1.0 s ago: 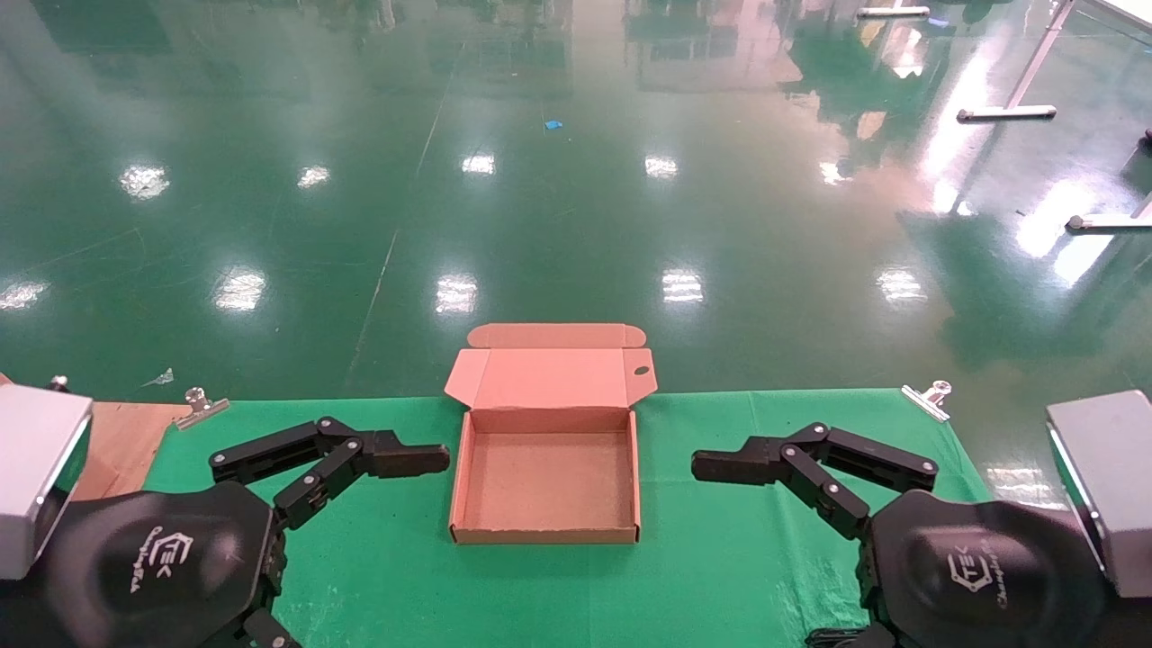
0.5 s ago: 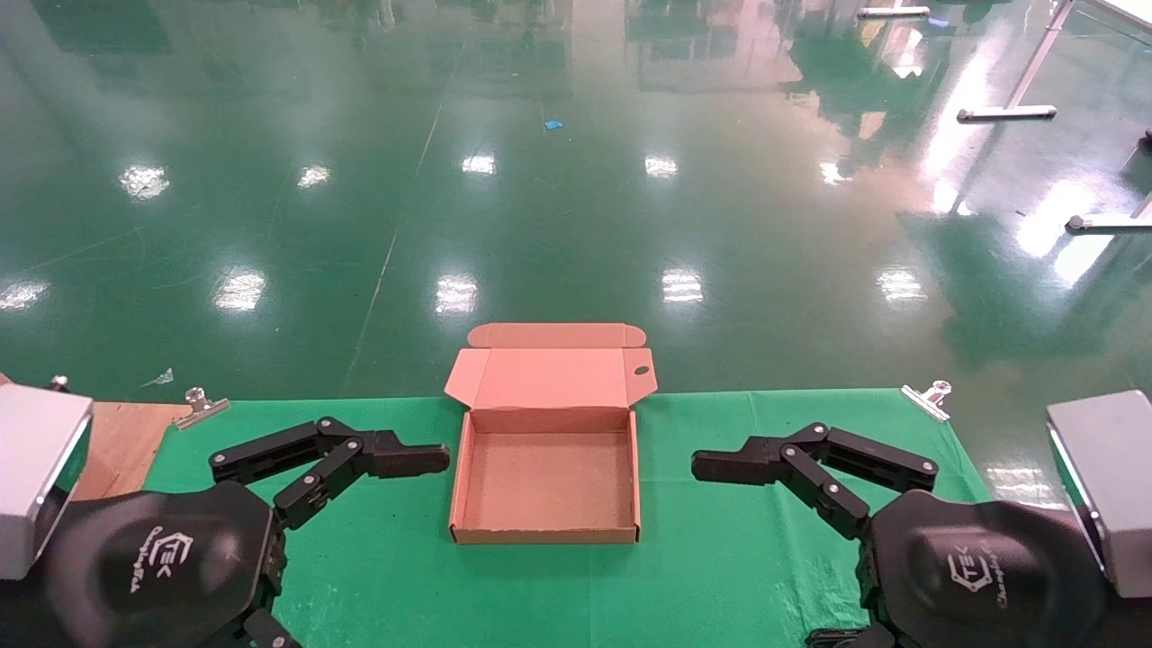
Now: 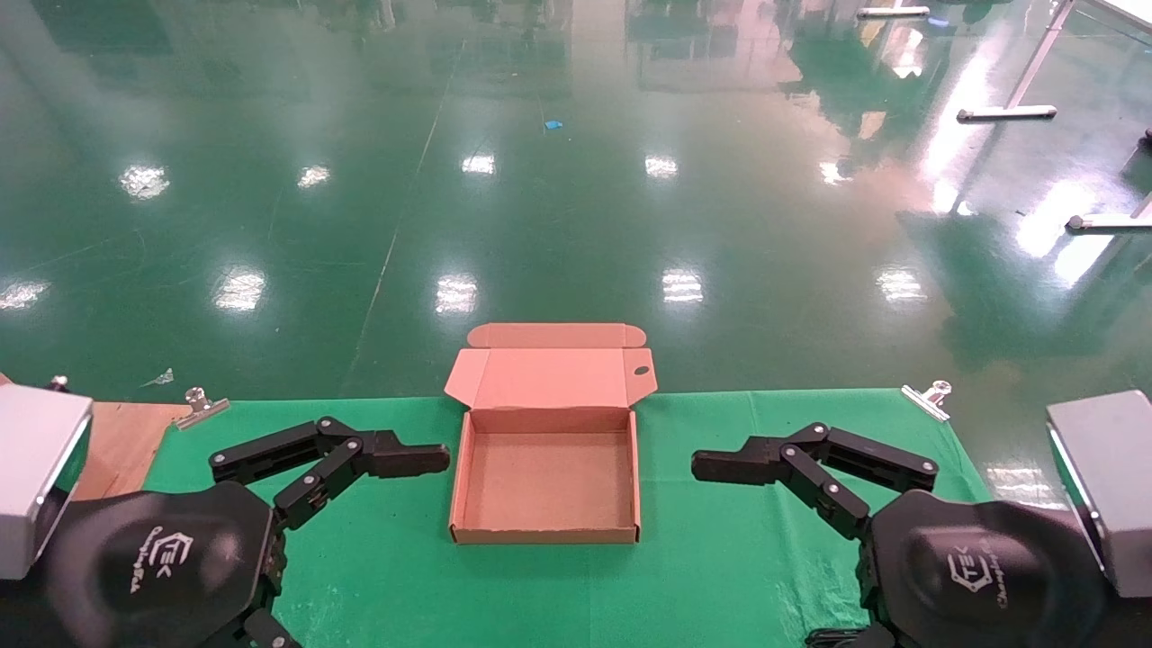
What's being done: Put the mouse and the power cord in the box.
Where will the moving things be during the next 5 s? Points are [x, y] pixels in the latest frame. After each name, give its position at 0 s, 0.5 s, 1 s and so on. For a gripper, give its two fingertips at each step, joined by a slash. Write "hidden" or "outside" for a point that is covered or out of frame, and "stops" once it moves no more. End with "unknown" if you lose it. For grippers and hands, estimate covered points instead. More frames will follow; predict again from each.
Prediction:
black wired mouse: [835, 641] [835, 641] [835, 641] [835, 641] [835, 641] [835, 641] [835, 641] [822, 624] [753, 539] [685, 455] [633, 390]
robot's left gripper: [436, 645]/[434, 487] outside/[396, 563] outside/[339, 630] outside/[326, 641] outside/[320, 632] outside/[315, 637] outside outside outside/[319, 642] [379, 496]/[382, 484] [460, 370]/[462, 357]
robot's right gripper: [703, 633]/[711, 481] outside/[721, 561] outside/[804, 585] outside/[835, 594] outside/[835, 584] outside/[834, 592] [868, 646]/[839, 598] [855, 635]/[842, 613] [839, 587]/[835, 579] [762, 450]/[759, 443] [631, 347]/[628, 340]

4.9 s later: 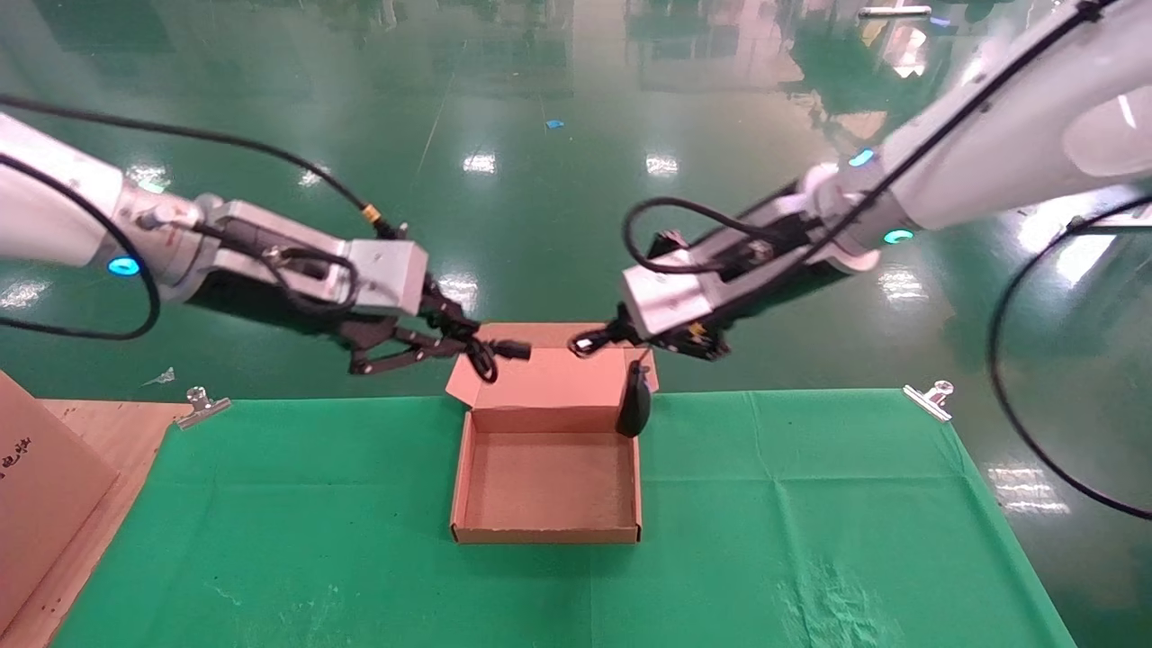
black power cord: [457, 329] [490, 377] [522, 425] [546, 457] [557, 466] [568, 475] stops
black wired mouse: [630, 387] [645, 400] [661, 413] [659, 422] [634, 425] [608, 428] [562, 461] [524, 494] stops
robot's left gripper: [451, 384]/[453, 372] [497, 374]/[499, 363] [554, 412]/[555, 402] [574, 482]/[574, 472] [575, 484]/[575, 469] [536, 446]/[533, 410] [428, 436]/[414, 374] [385, 474]/[368, 406] [418, 493]/[398, 427] [438, 481]/[411, 417] [452, 457]/[419, 389]
robot's right gripper: [649, 358]/[646, 351] [609, 335]/[606, 328] [639, 336]/[636, 329] [666, 358]/[663, 352] [645, 366]/[643, 359] [595, 357]/[592, 351] [510, 359]/[507, 353] [511, 403]/[508, 397] [537, 419]/[534, 412] [539, 432]/[533, 414] [529, 501]/[527, 449]

